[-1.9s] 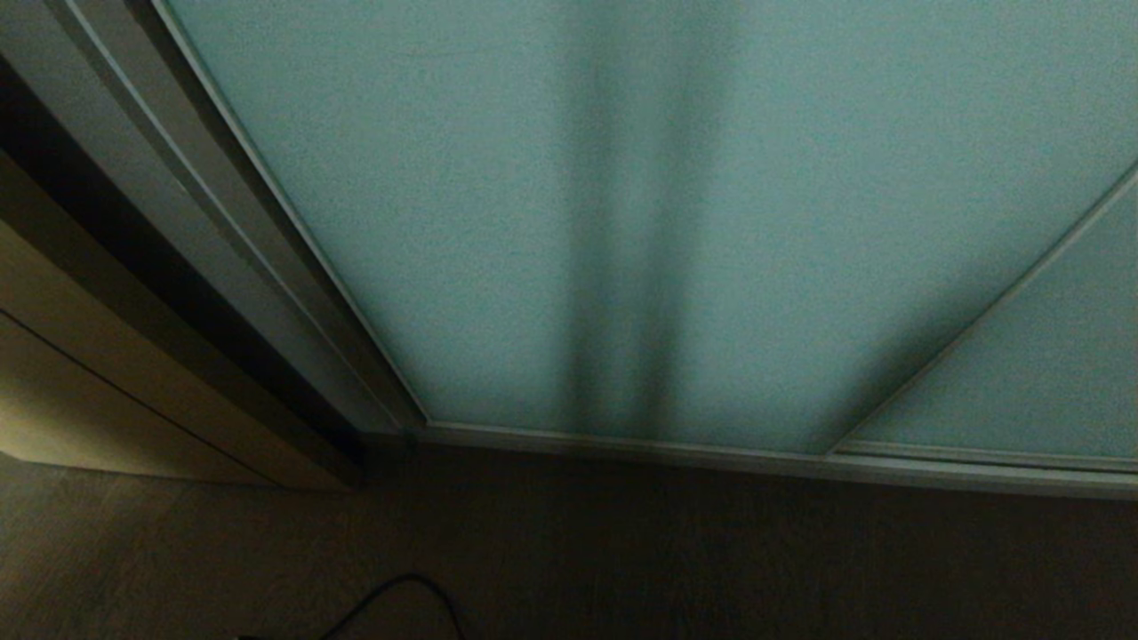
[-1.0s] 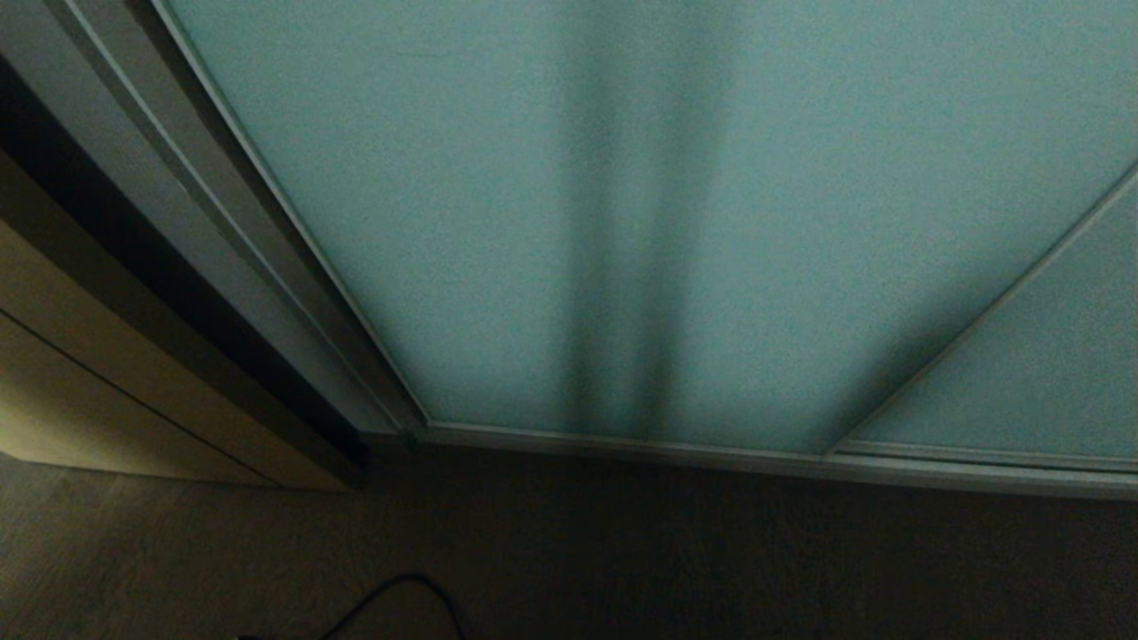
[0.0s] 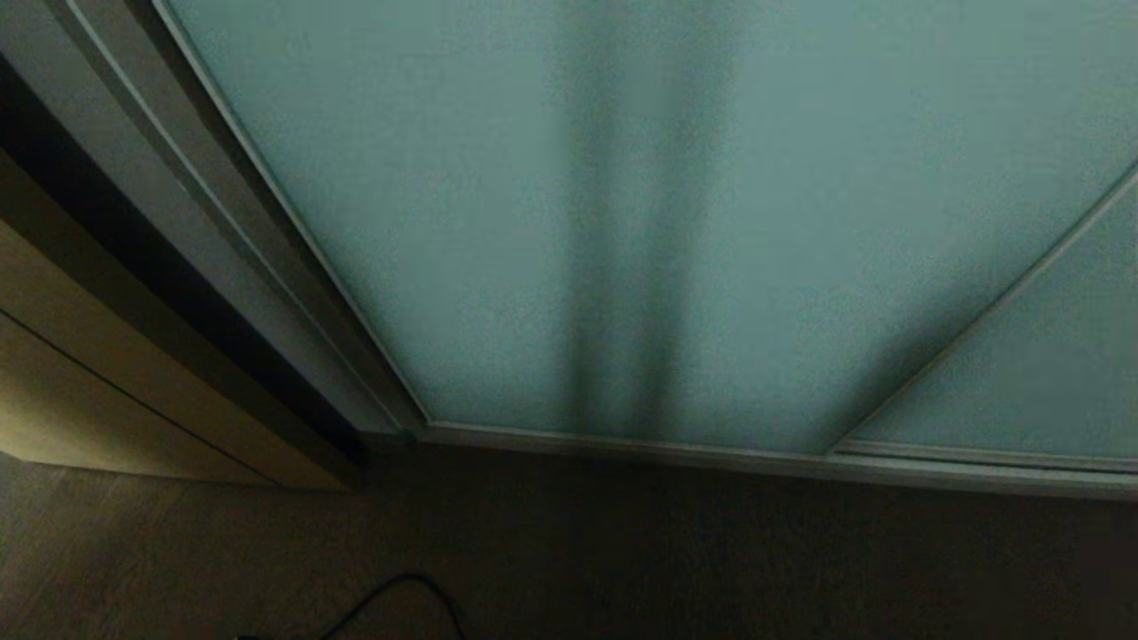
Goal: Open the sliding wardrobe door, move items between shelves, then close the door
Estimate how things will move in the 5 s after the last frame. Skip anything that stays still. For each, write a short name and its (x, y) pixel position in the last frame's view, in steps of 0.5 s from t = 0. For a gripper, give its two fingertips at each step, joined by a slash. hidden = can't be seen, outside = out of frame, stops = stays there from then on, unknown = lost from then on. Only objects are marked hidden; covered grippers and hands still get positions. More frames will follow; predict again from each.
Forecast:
pale blue sliding wardrobe door: (654, 196) (654, 196) (654, 196) (654, 196) (654, 196) (654, 196) (654, 196) (654, 196) (654, 196) (665, 196) (696, 200)

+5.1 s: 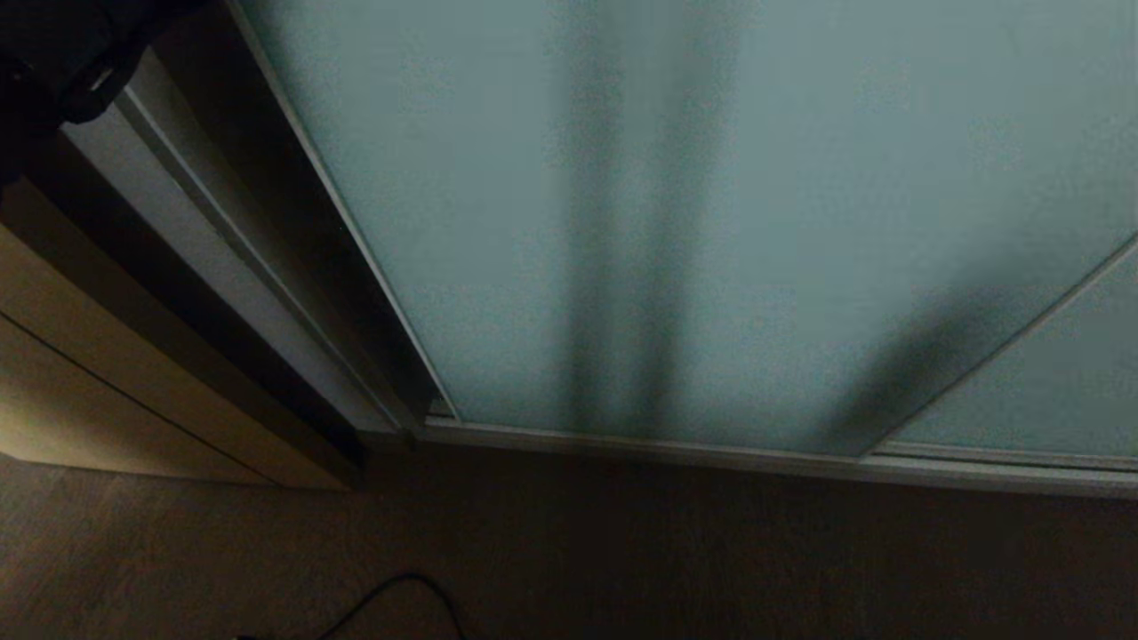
pale blue sliding wardrobe door: (701, 201) (741, 209) (775, 215) (803, 221) (825, 226) (863, 232) (901, 238) (938, 247) (969, 261) (994, 276) (1010, 290)
robot's left gripper: outside outside outside outside outside outside (651, 17)/(653, 17) outside outside (116, 209)/(118, 208) outside

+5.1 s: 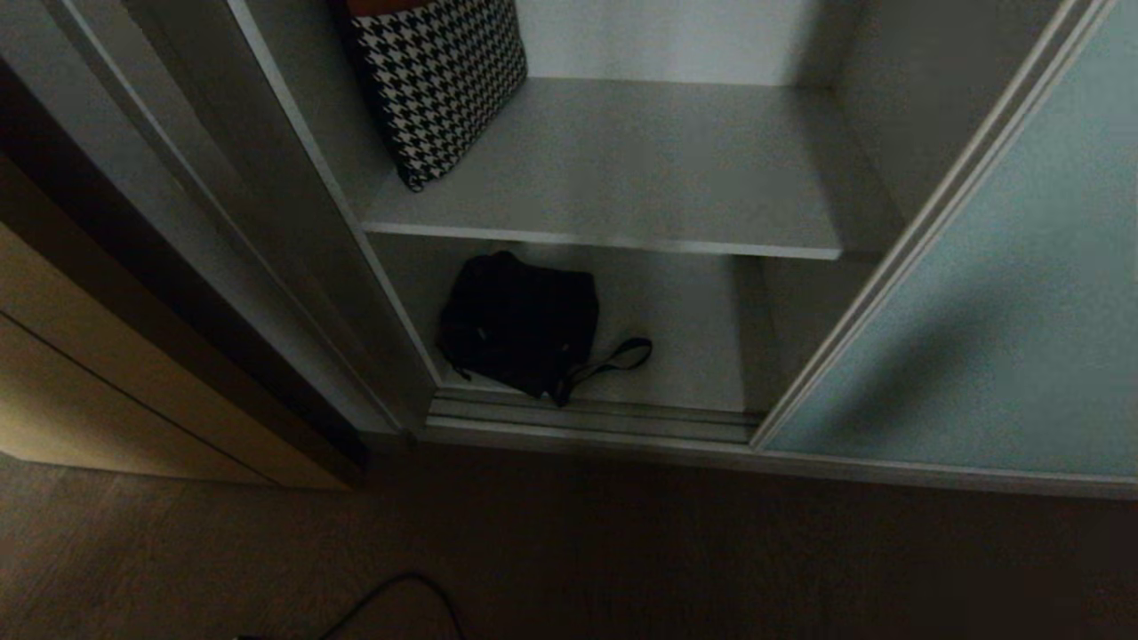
pale blue sliding wardrobe door: (1012, 292) (1020, 307) (1026, 321) (1028, 327) (1028, 327) (1029, 330) (1034, 335) (1038, 338) stops
black bag with strap: (521, 325) (521, 325) (521, 325) (521, 325) (521, 325) (519, 316) (515, 287) (508, 251) (501, 213) (494, 183) (494, 183)

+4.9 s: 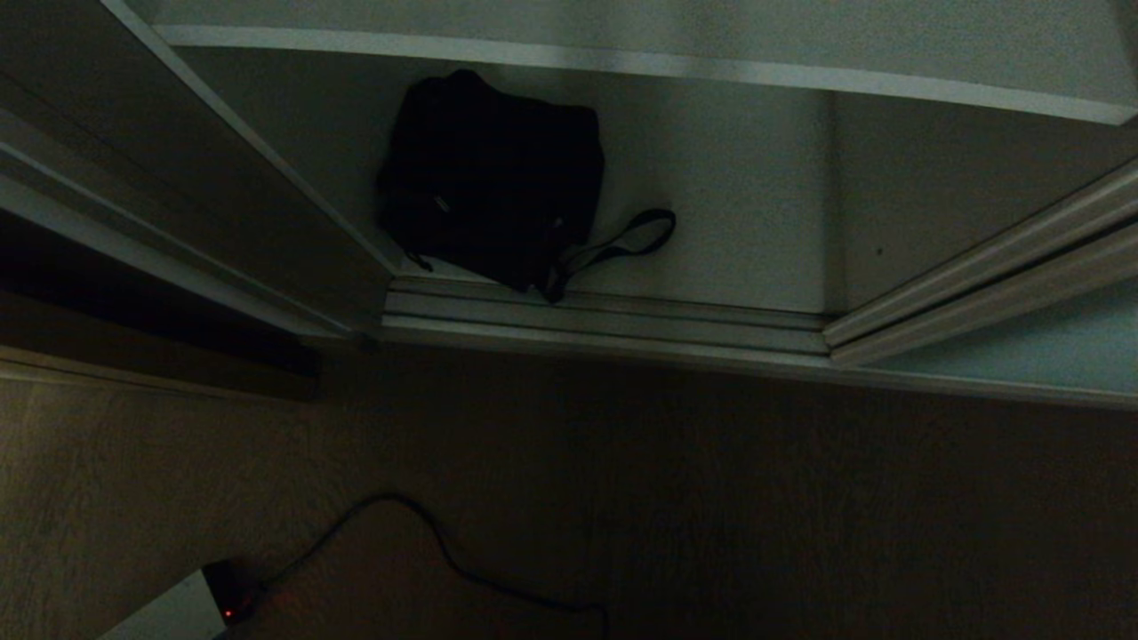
robot's left gripper: outside outside (153, 530)/(154, 529) (323, 420)/(324, 419) (414, 339)/(415, 338) (445, 288)/(446, 287) (439, 280)/(469, 260) (437, 269)/(477, 238) (418, 257)/(458, 225) (427, 267)/(468, 237) (446, 268)/(486, 239)

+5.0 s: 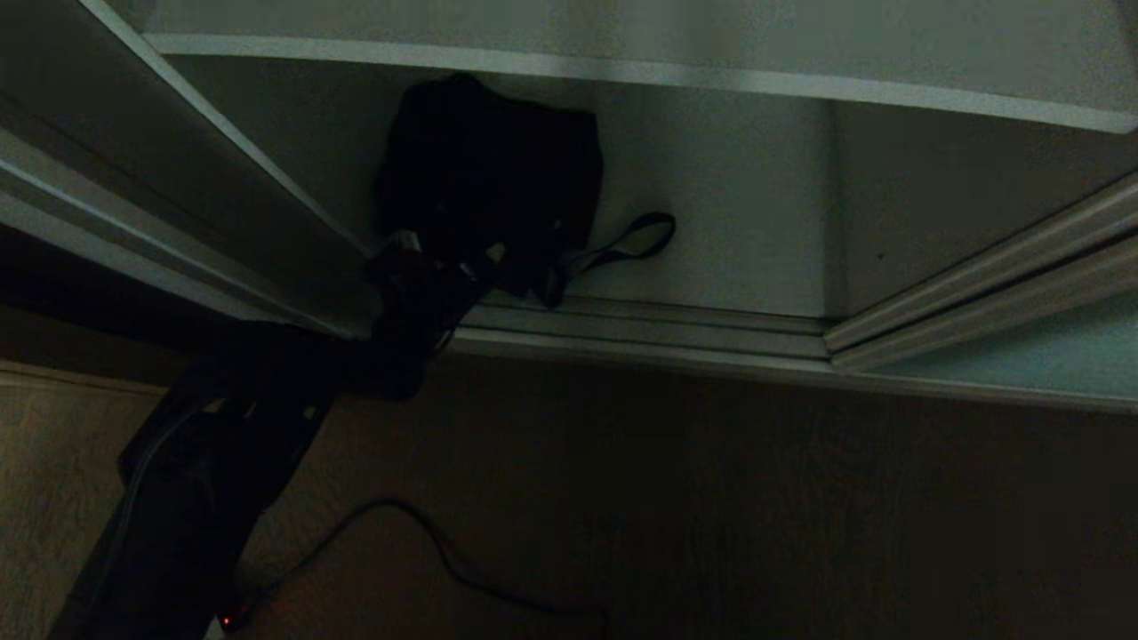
pale blue sliding wardrobe door: (1047, 345) (1053, 402) (1053, 402) (1053, 402) (1053, 402) (1052, 396) (1050, 377) (1048, 358) (1047, 347) (1046, 339) (1045, 338)
black bag with strap: (494, 188) (498, 219) (498, 219) (503, 219) (507, 219) (511, 219) (515, 220) (518, 222) (519, 223) (519, 225) (518, 236)
robot's left gripper: (446, 268)/(486, 239) (447, 270)/(487, 242) (456, 267)/(482, 249) (472, 260)/(476, 257) (485, 253)/(490, 249) (506, 290)/(512, 288) (504, 274)/(509, 272) stops

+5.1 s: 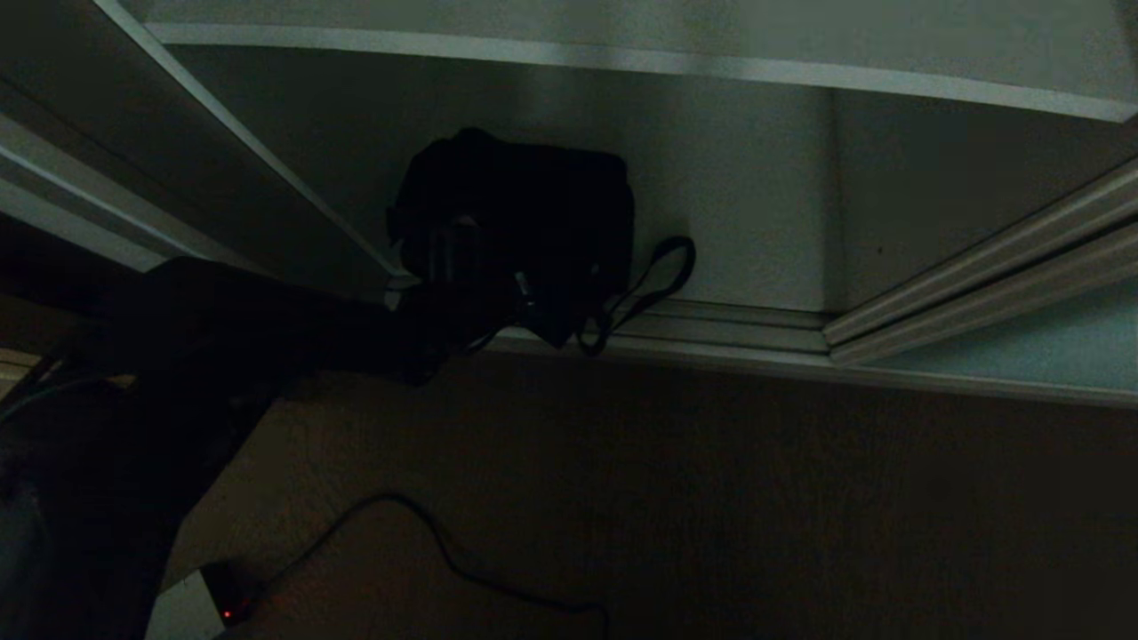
black bag with strap: (517, 238) (511, 263) (492, 293) (447, 292) (399, 287) (321, 273) (257, 231) (249, 172) (244, 216) (240, 259) (234, 276)
robot's left gripper: (508, 279)/(513, 277) (505, 288)/(511, 287) (478, 309)/(485, 307) (453, 293)/(461, 291) (390, 255)/(400, 253) (276, 226)/(288, 226) (37, 42)/(49, 41) outside outside outside/(4, 44) (21, 80)/(31, 80)

